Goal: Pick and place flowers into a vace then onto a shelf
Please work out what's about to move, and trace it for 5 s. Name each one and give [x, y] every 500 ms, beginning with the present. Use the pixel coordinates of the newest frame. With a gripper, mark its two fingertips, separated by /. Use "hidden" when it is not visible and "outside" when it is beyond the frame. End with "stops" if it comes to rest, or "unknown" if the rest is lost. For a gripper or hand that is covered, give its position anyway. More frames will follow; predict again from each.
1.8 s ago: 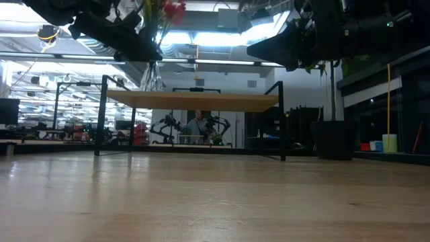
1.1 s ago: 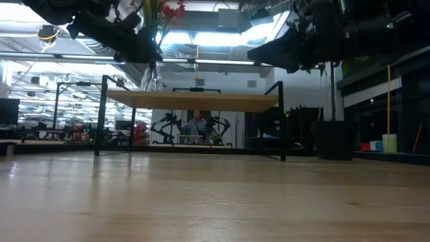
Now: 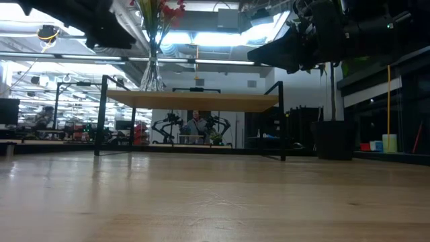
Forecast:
robot's left gripper: [133, 48]/[137, 44] [125, 31]/[124, 28] [125, 44]/[125, 44] [173, 29]/[173, 29] [214, 41]/[214, 41] [232, 47]/[232, 47] stops
robot's right gripper: [248, 53]/[248, 54] [249, 57]/[249, 57] [252, 57]/[252, 58] [304, 58]/[304, 58] [378, 45]/[378, 45] outside outside outside outside outside outside

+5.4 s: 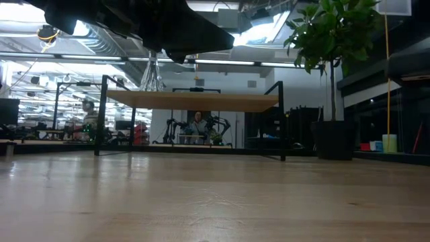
pink glass vase: hidden hidden hidden hidden hidden hidden hidden [348, 152] [318, 150] [288, 148] [288, 148]
bunch of tulips: hidden hidden hidden hidden hidden [373, 171] [317, 179] [235, 182] [166, 169] [97, 156] [97, 156]
single green flower stem: hidden hidden hidden hidden hidden hidden hidden [390, 208] [366, 216] [341, 223] [341, 223]
robot's left gripper: [233, 45]/[232, 45] [233, 44]/[232, 44] [232, 45]/[232, 44] [232, 45]/[232, 44] [232, 45]/[232, 45] [232, 45]/[232, 45] [232, 45]/[232, 45] [231, 42]/[231, 42] [213, 0]/[213, 0] [210, 9]/[210, 9] [209, 27]/[209, 27]
robot's right gripper: outside outside outside outside outside outside/[424, 176] [373, 170]/[349, 163] [312, 159]/[296, 154] [268, 153]/[259, 148] stops

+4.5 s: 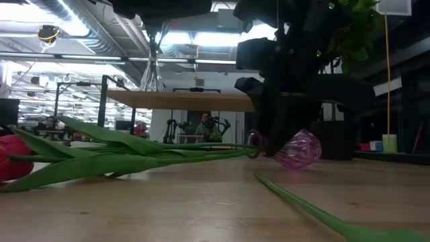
pink glass vase: [288, 148] [288, 148] [287, 148] [279, 147] [273, 147] [273, 147] [267, 147] [267, 147] [269, 146] [271, 146] [273, 146]
bunch of tulips: [97, 156] [97, 156] [96, 156] [94, 155] [93, 155] [93, 155] [94, 155] [95, 157] [105, 151] [114, 146] [123, 141]
robot's left gripper: [210, 9]/[210, 9] [209, 27]/[209, 27] [204, 49]/[204, 49] [198, 103]/[198, 103] [170, 148]/[170, 148] [156, 159]/[156, 159] [157, 159]/[157, 159] [147, 174]/[147, 174] [132, 174]/[132, 174] [152, 167]/[152, 167] [163, 159]/[163, 159]
robot's right gripper: [267, 153]/[258, 149] [266, 153]/[257, 149] [265, 153]/[256, 149] [256, 150]/[248, 146] [251, 148]/[243, 144] [250, 147]/[242, 144] [246, 155]/[237, 151] [245, 155]/[236, 152] [249, 156]/[239, 153] [255, 156]/[244, 155] [254, 154]/[244, 153]

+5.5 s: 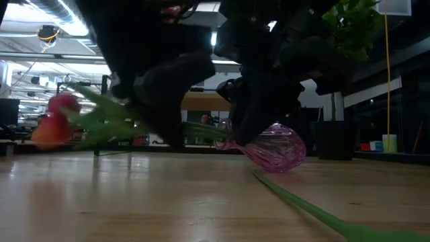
pink glass vase: [265, 145] [263, 134] [251, 87] [261, 90] [260, 92] [256, 80] [250, 75] [247, 72] [253, 62] [273, 63] [279, 77]
bunch of tulips: [131, 125] [149, 92] [165, 24] [181, 27] [179, 32] [202, 22] [212, 19] [214, 21] [232, 17] [261, 17] [264, 26]
robot's left gripper: [179, 150]/[179, 150] [194, 119]/[194, 119] [220, 67]/[220, 67] [234, 62]/[234, 62] [238, 64]/[238, 64] [241, 44]/[241, 44] [250, 23]/[250, 23] [241, 10]/[241, 10] [234, 20]/[234, 20] [200, 7]/[200, 7] [209, 28]/[209, 28]
robot's right gripper: [242, 146]/[232, 146] [237, 126]/[228, 127] [229, 62]/[223, 65] [242, 62]/[237, 65] [239, 65]/[236, 69] [240, 50]/[237, 54] [237, 52]/[236, 56] [238, 45]/[236, 50] [239, 37]/[236, 42] [281, 27]/[278, 32] [277, 49]/[276, 53]

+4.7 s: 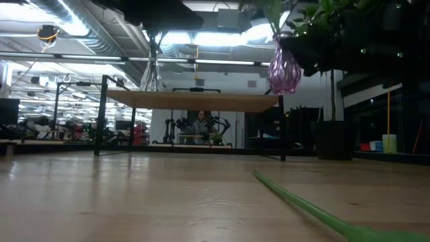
pink glass vase: [284, 67] [276, 85] [241, 93] [213, 87] [197, 98] [185, 109] [192, 118] [197, 127] [195, 132] stops
bunch of tulips: [273, 19] [257, 31] [222, 32] [198, 29] [186, 33] [175, 38] [169, 41] [164, 45] [162, 50] [162, 51] [168, 50]
robot's left gripper: [202, 23]/[202, 23] [210, 32]/[210, 32] [194, 42]/[194, 42] [158, 52]/[158, 52] [116, 51]/[116, 51] [115, 57]/[115, 57] stops
robot's right gripper: [282, 38]/[279, 42] [272, 58]/[271, 61] [237, 67]/[236, 69] [210, 60]/[209, 63] [201, 61]/[201, 64] [181, 76]/[182, 78] [187, 91]/[188, 93] [191, 101]/[192, 103] [191, 111]/[192, 113] [187, 113]/[189, 115] [190, 118]/[192, 120]

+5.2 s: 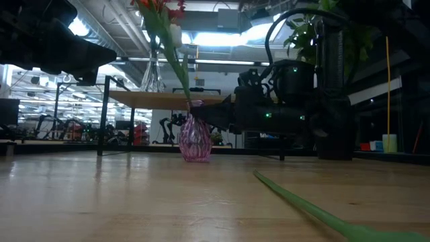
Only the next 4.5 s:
bunch of tulips: [172, 50] [182, 50] [197, 50] [200, 49] [195, 49] stops
robot's left gripper: [116, 57]/[115, 57] [116, 57]/[115, 57] [115, 58]/[115, 58] [115, 59]/[115, 59] [115, 59]/[115, 59] [115, 59]/[115, 59] [115, 59]/[115, 59] [115, 60]/[115, 60] [116, 62]/[116, 61] [117, 68]/[117, 68]
robot's right gripper: [192, 121]/[193, 123] [193, 122]/[194, 123] [201, 122]/[201, 123] [201, 122]/[201, 125] [201, 127]/[202, 130] [201, 122]/[201, 126] [207, 109]/[207, 116] [248, 91]/[239, 102] [261, 94]/[260, 95] [284, 61]/[284, 61]

